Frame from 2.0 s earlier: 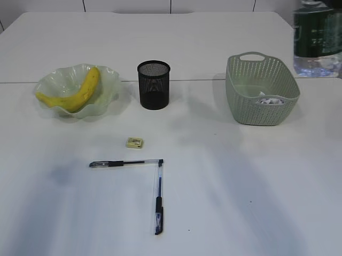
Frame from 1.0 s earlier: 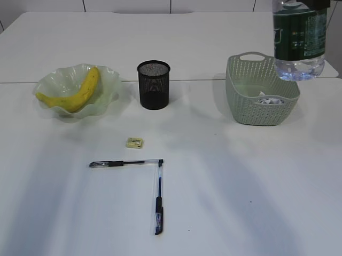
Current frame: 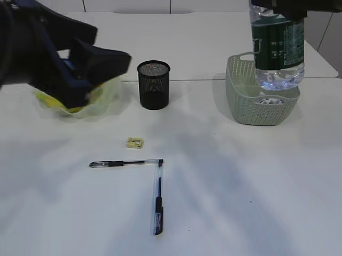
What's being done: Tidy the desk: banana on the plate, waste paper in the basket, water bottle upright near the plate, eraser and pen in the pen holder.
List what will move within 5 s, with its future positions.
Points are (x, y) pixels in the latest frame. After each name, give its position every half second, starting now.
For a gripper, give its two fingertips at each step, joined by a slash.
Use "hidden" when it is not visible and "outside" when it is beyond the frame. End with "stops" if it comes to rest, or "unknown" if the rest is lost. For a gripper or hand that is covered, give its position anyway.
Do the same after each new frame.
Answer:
clear water bottle with green label: (278, 34) (254, 32) (237, 30) (228, 31) (218, 39) (207, 41) (195, 42) (192, 42) (189, 39) (182, 36) (139, 30)
robot's left gripper: (105, 41)/(131, 63) (158, 58)/(187, 66) (179, 52)/(209, 58) (201, 41)/(240, 46) (209, 45)/(248, 48) (210, 45)/(250, 48) (212, 44)/(247, 47) (214, 44)/(244, 46) (213, 43)/(241, 47) (199, 35)/(225, 42) (161, 31)/(183, 33)

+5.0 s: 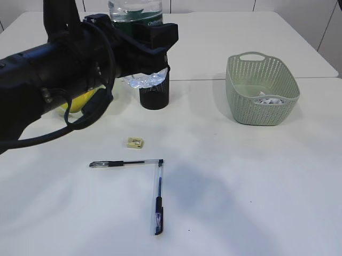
clear water bottle with green label: (139, 30) (130, 27) (95, 27) (19, 29) (0, 53) (6, 83) (13, 95) (20, 107) (24, 118) (23, 119) (22, 122)
robot's left gripper: (161, 31)/(183, 33) (147, 26)/(169, 27) (114, 30)/(135, 31) (33, 28)/(54, 28) outside/(9, 39) (10, 81)/(30, 80) (22, 105)/(40, 103) (34, 116)/(52, 114) (37, 122)/(54, 121) (34, 127)/(55, 125) (29, 132)/(58, 130)
robot's right gripper: outside outside (256, 70)/(290, 51) (287, 77)/(324, 59) (289, 80)/(327, 62) stops

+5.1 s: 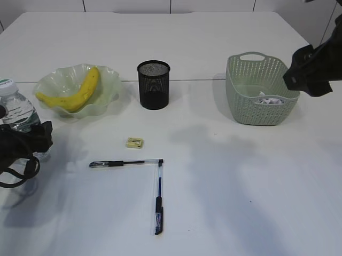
robot's left gripper: (27, 130)/(56, 128) (10, 121)/(42, 118) outside/(11, 92) outside outside outside outside stops
robot's right gripper: (290, 80)/(327, 62) (290, 80)/(327, 62) (289, 79)/(326, 61) (284, 73)/(321, 55) (272, 68)/(308, 52) (211, 72)/(240, 58) (150, 96)/(170, 81) (135, 134)/(148, 116) (129, 139)/(138, 121) (118, 135)/(127, 117) (119, 142)/(129, 124)

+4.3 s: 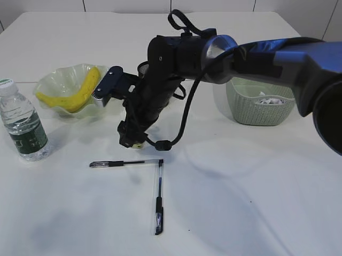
small yellow eraser: (135, 142) (135, 142) (135, 142) (135, 142) hidden hidden hidden (133, 143) hidden hidden (156, 67)
robot's right gripper: (125, 143)/(133, 125) (118, 139)/(128, 121) (123, 140)/(132, 123) (128, 140)/(138, 123) (128, 150)/(138, 133) (128, 152)/(138, 136) (131, 147)/(135, 142) (129, 149)/(132, 144) (127, 145)/(130, 140) (143, 112)/(146, 108) (158, 79)/(162, 75)

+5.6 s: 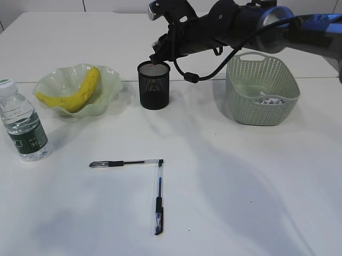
small yellow eraser: (158, 48) hidden hidden hidden (152, 97) (152, 97) (152, 97) (152, 97) (152, 97) hidden hidden
robot's right gripper: (157, 51)/(162, 47) (159, 56)/(164, 53) (158, 55)/(163, 52) (156, 56)/(165, 52) (155, 59)/(164, 55) (151, 60)/(160, 58) (188, 79)/(198, 77) (202, 79)/(213, 76) (197, 138)/(209, 134) (173, 194)/(186, 184) (153, 168)/(167, 161)

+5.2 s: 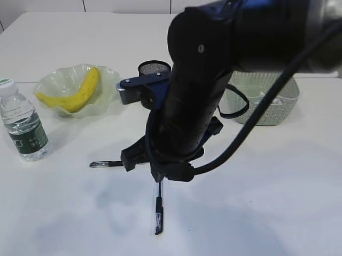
clear pen with black grip: (159, 198) (159, 198) (159, 198) (159, 198) (159, 198) (161, 198) (165, 197) (166, 194) (164, 160) (179, 124) (202, 112)
robot's right gripper: (156, 175)/(169, 169) (159, 167)/(172, 164) (145, 161)/(158, 160) (152, 175)/(164, 174) (153, 179)/(166, 177) (154, 180)/(165, 178) (159, 178)/(161, 178) (158, 176)/(160, 176) (151, 140)/(153, 139) (155, 89)/(158, 89) (206, 62)/(209, 62)

